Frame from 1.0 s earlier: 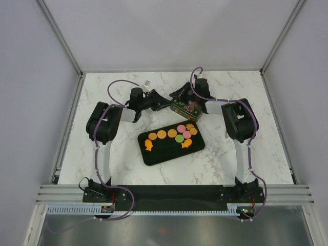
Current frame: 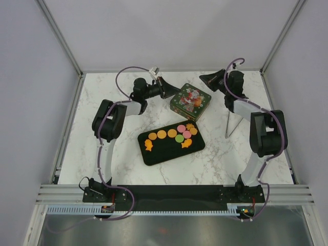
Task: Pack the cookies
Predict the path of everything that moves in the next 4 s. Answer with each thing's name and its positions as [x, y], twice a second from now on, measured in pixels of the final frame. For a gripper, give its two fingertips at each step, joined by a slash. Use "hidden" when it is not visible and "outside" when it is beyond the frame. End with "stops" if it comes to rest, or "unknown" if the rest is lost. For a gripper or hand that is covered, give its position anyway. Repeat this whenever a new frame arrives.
robot's left gripper: [180, 90]/[180, 90] [180, 101]/[180, 101] [183, 88]/[183, 88] [182, 99]/[182, 99] [183, 95]/[183, 95] [185, 90]/[185, 90] [183, 100]/[183, 100] [179, 90]/[180, 87] [152, 103]/[164, 100]
robot's right gripper: [200, 77]/[200, 77] [200, 89]/[200, 89] [199, 88]/[199, 88] [200, 88]/[200, 88] [199, 88]/[199, 88] [200, 88]/[200, 88] [200, 91]/[200, 91] [203, 87]/[205, 90] [223, 83]/[237, 90]

